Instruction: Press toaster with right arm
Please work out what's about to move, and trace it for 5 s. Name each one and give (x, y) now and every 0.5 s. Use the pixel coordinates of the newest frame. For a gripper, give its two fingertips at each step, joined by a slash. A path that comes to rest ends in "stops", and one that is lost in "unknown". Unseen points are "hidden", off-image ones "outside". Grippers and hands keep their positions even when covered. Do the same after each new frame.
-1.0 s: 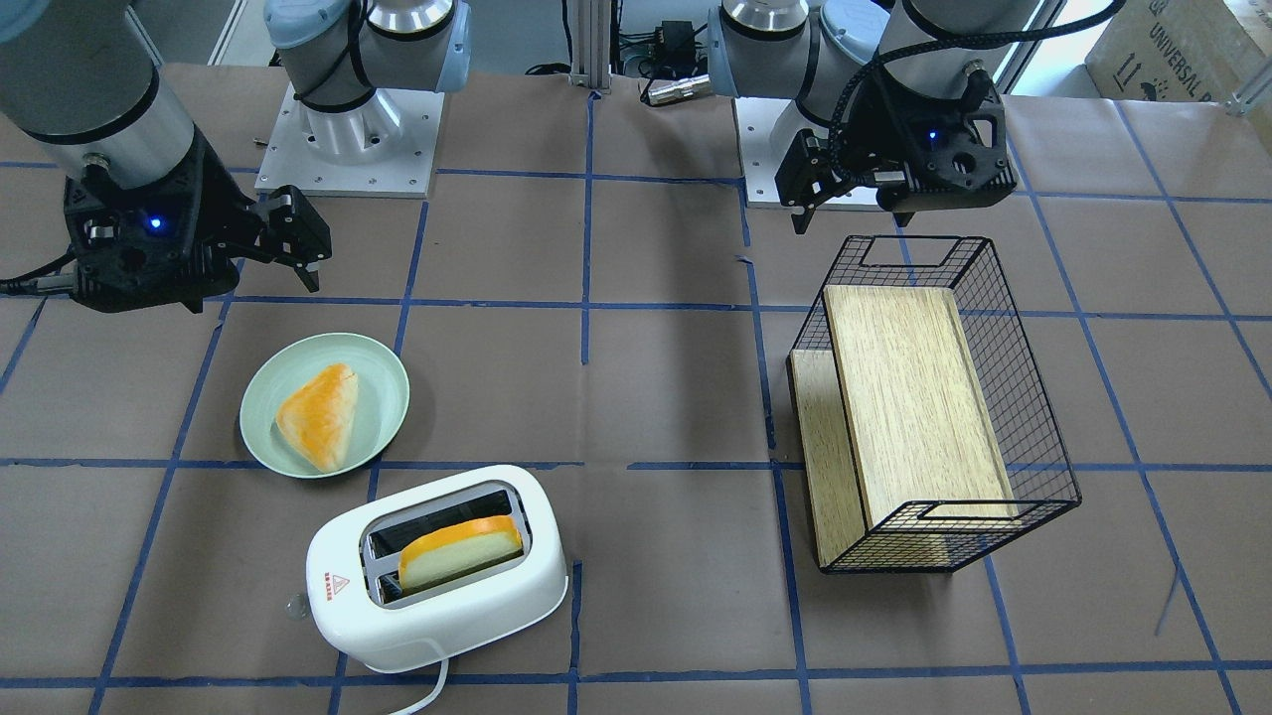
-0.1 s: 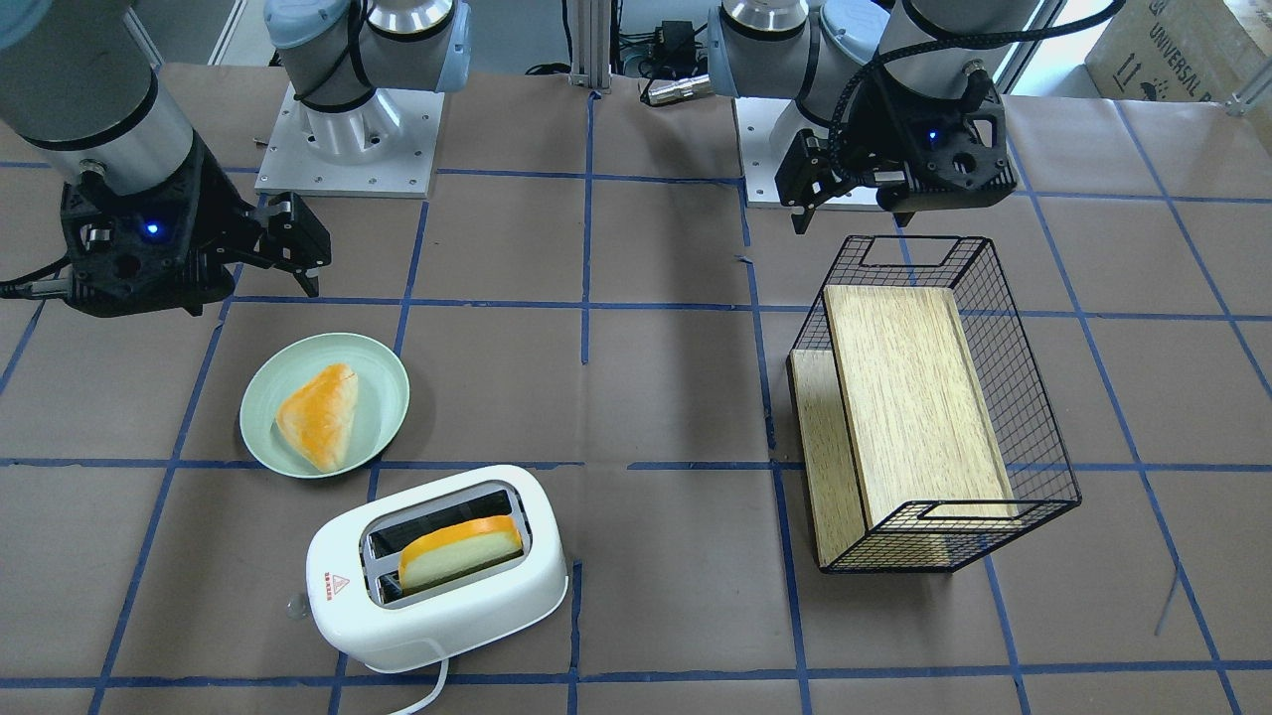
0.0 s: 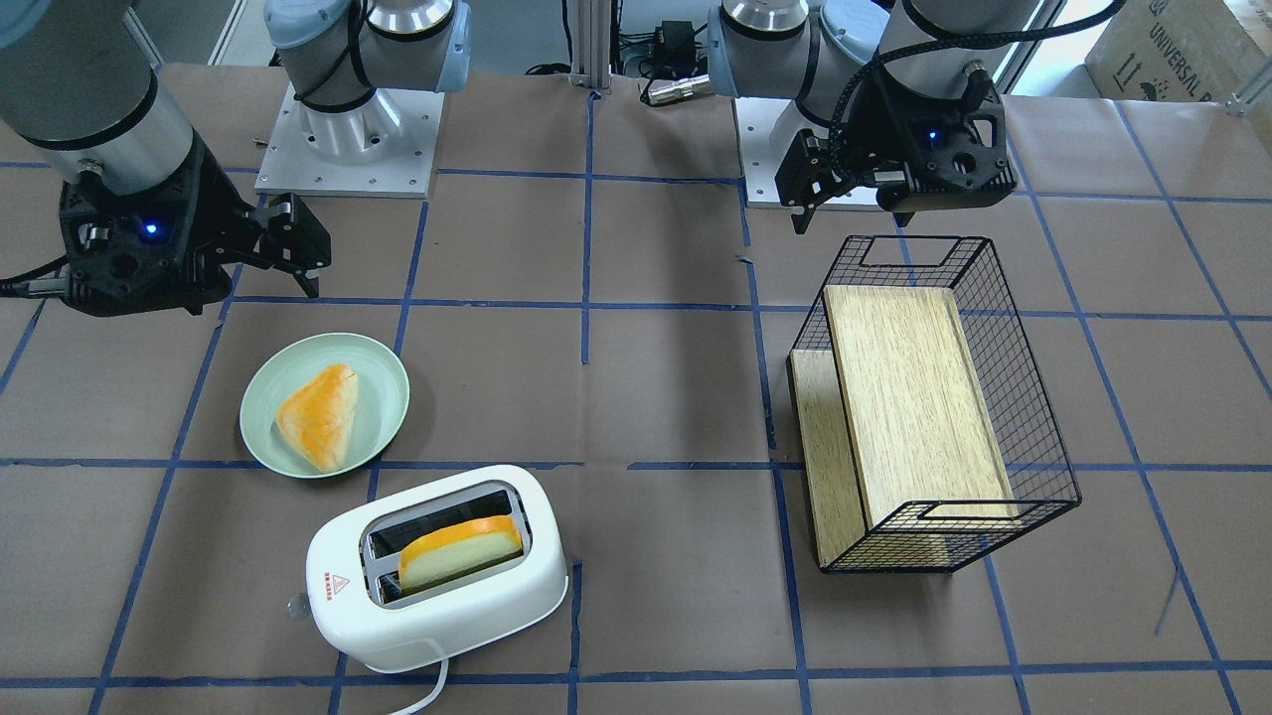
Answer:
robot's right gripper: (312, 292)/(206, 307) (305, 324)/(226, 338) (218, 439)/(218, 439) (231, 526)/(230, 527) (267, 584)/(267, 584) (281, 606)/(280, 606) (291, 607)/(291, 607) (295, 612)/(295, 612) (307, 615)/(307, 615) (310, 618)/(309, 618) (280, 627)/(259, 631)

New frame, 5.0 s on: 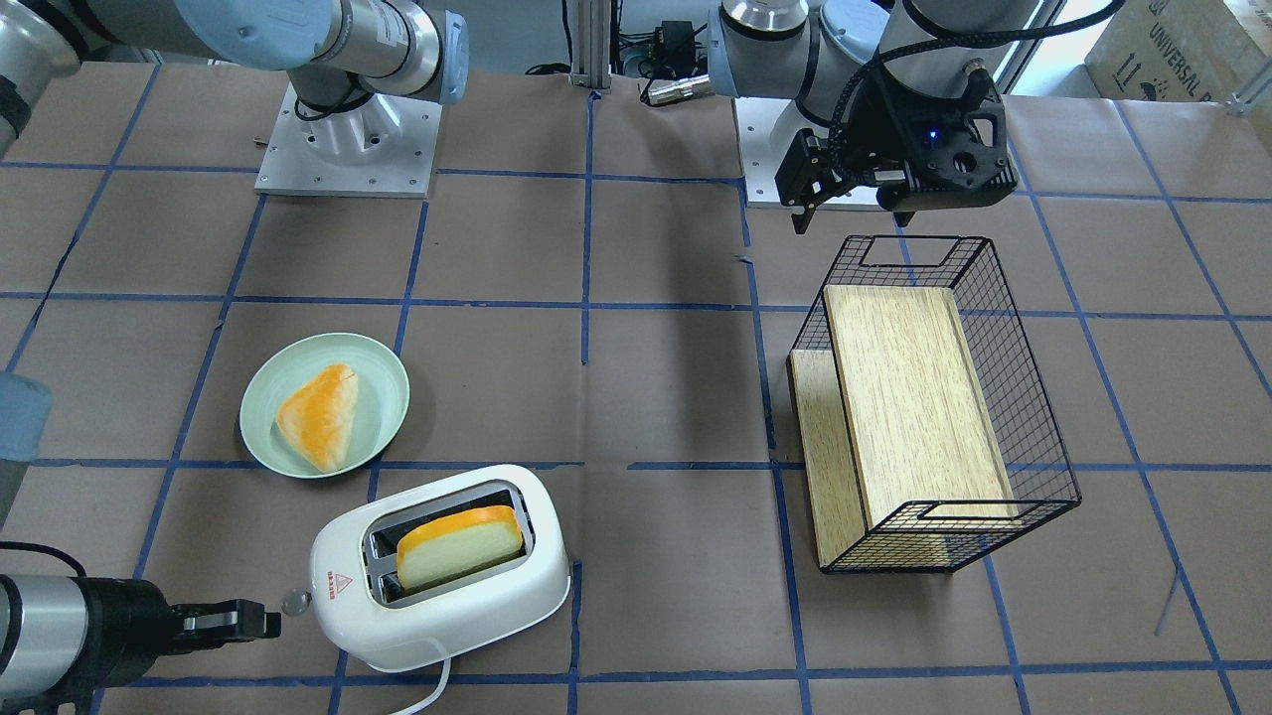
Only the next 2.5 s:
robot's right gripper: (280, 627)/(259, 631) (258, 633)/(150, 665) (256, 441)/(121, 476) (269, 286)/(139, 312) (306, 269)/(193, 288) (319, 260)/(210, 278)

